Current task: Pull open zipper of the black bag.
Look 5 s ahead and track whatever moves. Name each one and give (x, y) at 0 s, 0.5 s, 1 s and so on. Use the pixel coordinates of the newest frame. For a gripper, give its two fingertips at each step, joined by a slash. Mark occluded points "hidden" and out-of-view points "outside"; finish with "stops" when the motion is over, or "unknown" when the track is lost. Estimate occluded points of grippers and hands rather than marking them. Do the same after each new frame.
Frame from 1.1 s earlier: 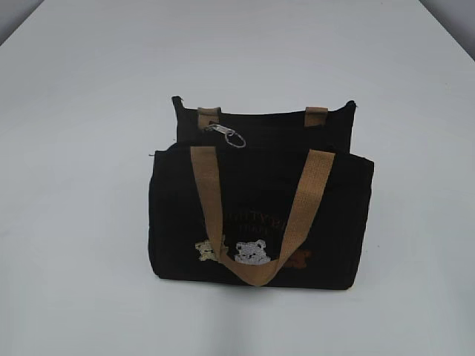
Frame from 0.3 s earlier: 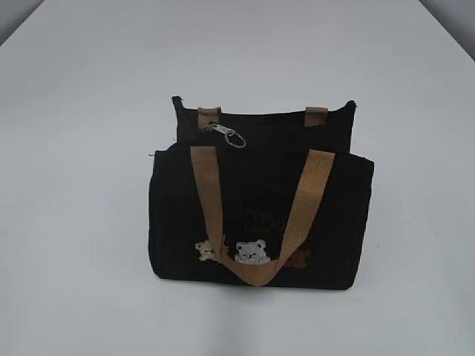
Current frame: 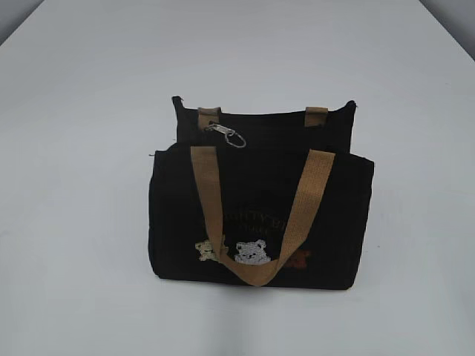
silver zipper pull with ring: (227, 135) (227, 135) (227, 135) (227, 135) (228, 133) (228, 132) (227, 131) (227, 127) (247, 115) (328, 120) hidden
robot's left gripper: outside outside (50, 146)/(72, 127) (169, 117)/(190, 102) (192, 133)/(207, 122) (206, 117)/(207, 116) (205, 118)/(207, 117) stops
robot's right gripper: outside outside outside (447, 162)/outside (317, 130)/(344, 106) (235, 160)/(249, 126) (235, 153)/(241, 132) (240, 140)/(240, 140) (261, 116)/(261, 116) (358, 124)/(358, 124) (427, 131)/(427, 131)

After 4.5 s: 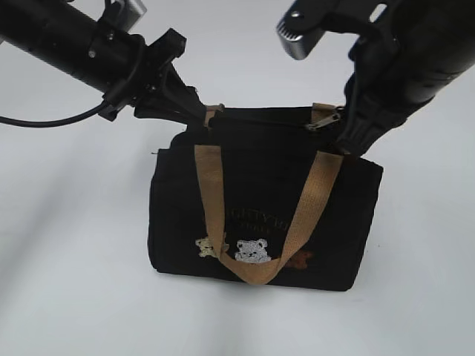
robot's left gripper: (205, 120)/(206, 119) (205, 121)/(206, 120) (175, 131)/(190, 124) outside outside stops
robot's right gripper: (354, 123)/(354, 123) (428, 130)/(428, 130) (413, 167)/(448, 145) outside outside stops

